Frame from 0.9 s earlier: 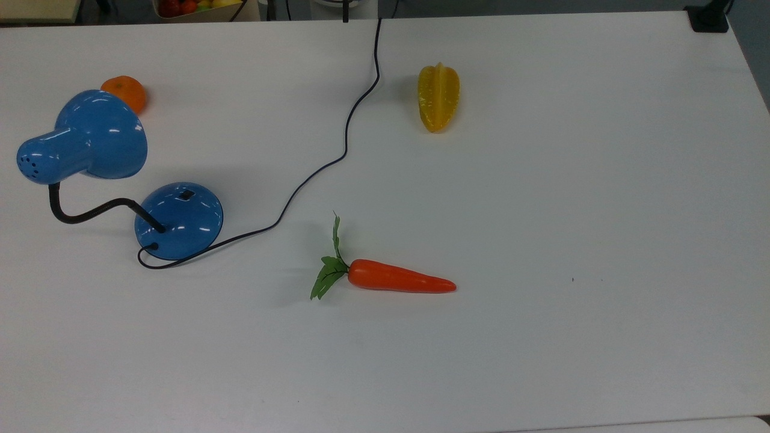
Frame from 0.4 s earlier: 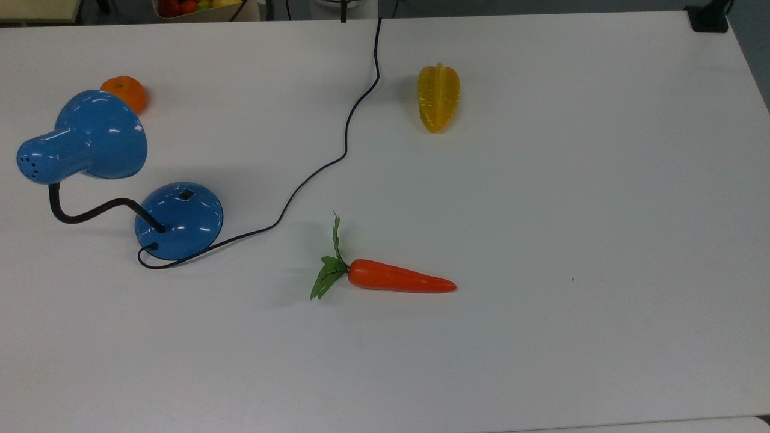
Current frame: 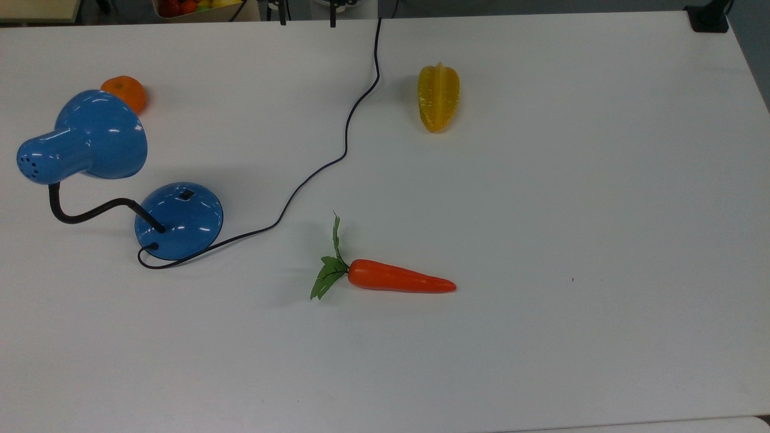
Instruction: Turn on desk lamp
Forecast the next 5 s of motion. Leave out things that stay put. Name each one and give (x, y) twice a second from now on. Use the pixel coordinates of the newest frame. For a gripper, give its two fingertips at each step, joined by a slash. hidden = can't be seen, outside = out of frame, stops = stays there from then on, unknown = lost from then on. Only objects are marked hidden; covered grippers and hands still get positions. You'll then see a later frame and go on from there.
gripper: (283, 20)/(331, 21) (307, 24)/(307, 24) (293, 35)/(294, 35) (256, 78)/(257, 78) (237, 116)/(237, 116) (208, 156)/(209, 156) (188, 180)/(188, 180) (183, 193)/(184, 193) stops

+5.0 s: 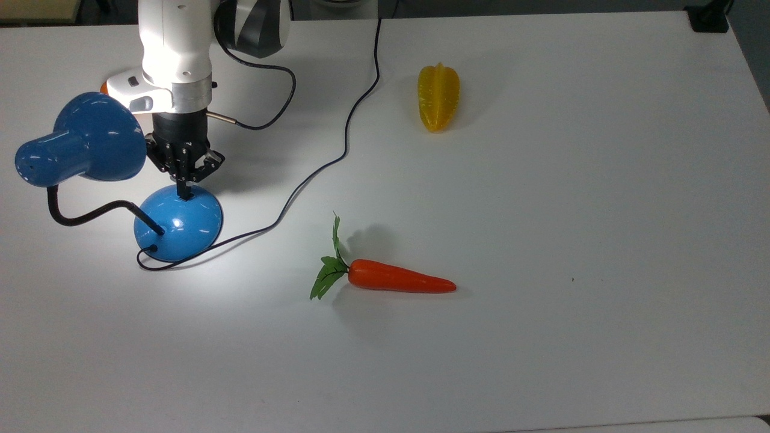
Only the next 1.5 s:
gripper: (184, 196)/(184, 196) (244, 152)/(244, 152) (307, 102)/(308, 102) (300, 34)/(312, 35)

